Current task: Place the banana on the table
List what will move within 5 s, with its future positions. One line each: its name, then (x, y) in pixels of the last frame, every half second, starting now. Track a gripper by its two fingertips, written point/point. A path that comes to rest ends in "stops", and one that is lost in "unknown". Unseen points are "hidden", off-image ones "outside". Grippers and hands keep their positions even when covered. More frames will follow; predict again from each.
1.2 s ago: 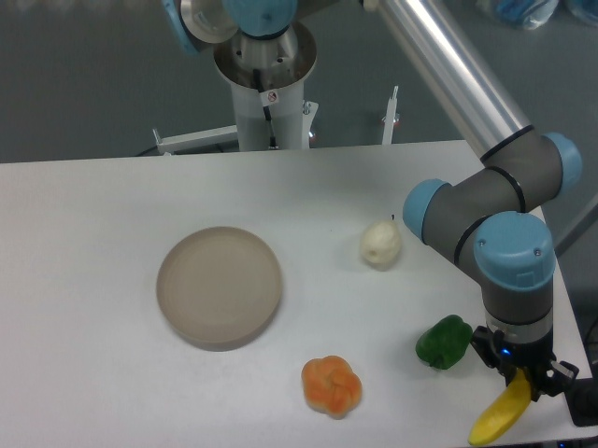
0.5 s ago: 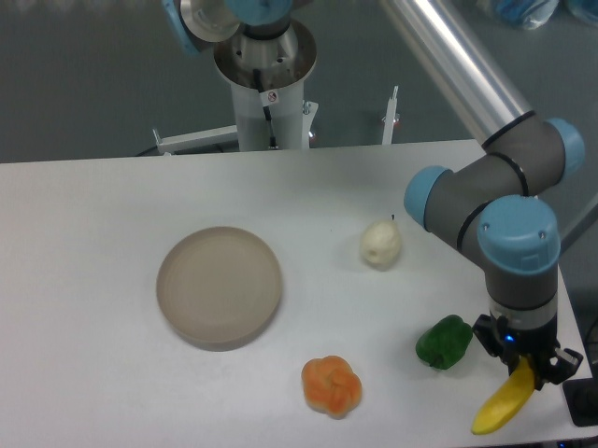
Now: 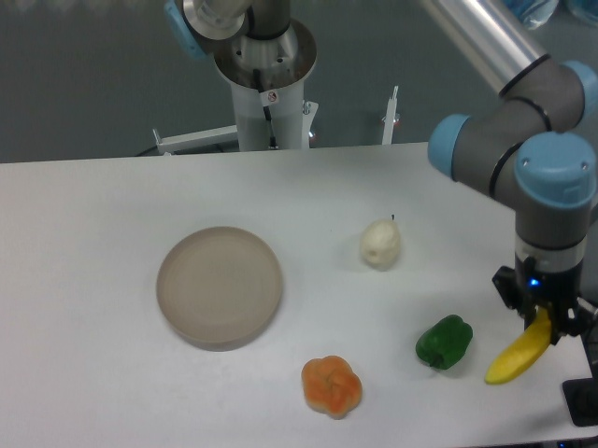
yellow banana: (528, 342) (531, 291) (534, 240) (485, 240) (449, 258) (439, 269) (440, 273) (442, 275) stops
gripper: (554, 343)/(532, 332) (566, 284)/(546, 274) (560, 242)/(543, 231) (508, 244)/(494, 234) (467, 260)/(451, 252) (455, 269)/(440, 260) (456, 275)/(441, 266) (458, 277)/(440, 266) (485, 285)/(441, 261) (504, 292)/(454, 267) (517, 299)/(466, 273)

